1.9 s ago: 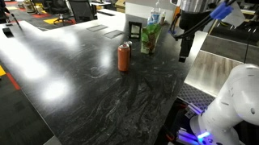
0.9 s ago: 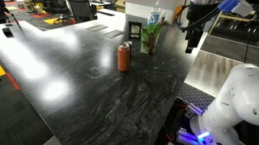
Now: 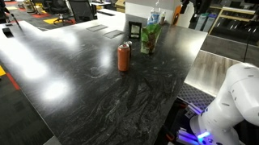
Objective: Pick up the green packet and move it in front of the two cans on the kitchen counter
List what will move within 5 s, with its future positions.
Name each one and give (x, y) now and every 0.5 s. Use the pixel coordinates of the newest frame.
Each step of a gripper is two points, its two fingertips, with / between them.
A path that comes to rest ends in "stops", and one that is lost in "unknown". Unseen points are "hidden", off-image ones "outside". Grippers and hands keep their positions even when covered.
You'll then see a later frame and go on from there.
gripper: (181, 13)/(191, 22) (168, 11)/(177, 18) (166, 10)/(174, 16) (167, 8)/(175, 15) (159, 15)/(167, 20) (155, 16)/(162, 21) (152, 17)/(159, 23) (150, 22)/(156, 28) (149, 27)/(154, 31) (150, 31)/(152, 32) (151, 32)/(151, 32)

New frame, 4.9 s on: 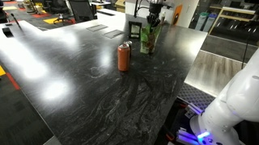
green snack packet: (150, 39) (150, 37) (151, 31) (148, 20) (135, 15) (122, 15) (115, 26) (112, 37) (112, 42) stops
gripper: (151, 32)/(151, 32) (151, 31)/(152, 31) (151, 25)/(152, 25) (152, 10)/(152, 10) (135, 8)/(136, 8) (122, 7)/(122, 7) (114, 16)/(115, 16) (112, 29)/(113, 29) (111, 26)/(117, 27) (118, 13)/(132, 12) (127, 2)/(142, 2)

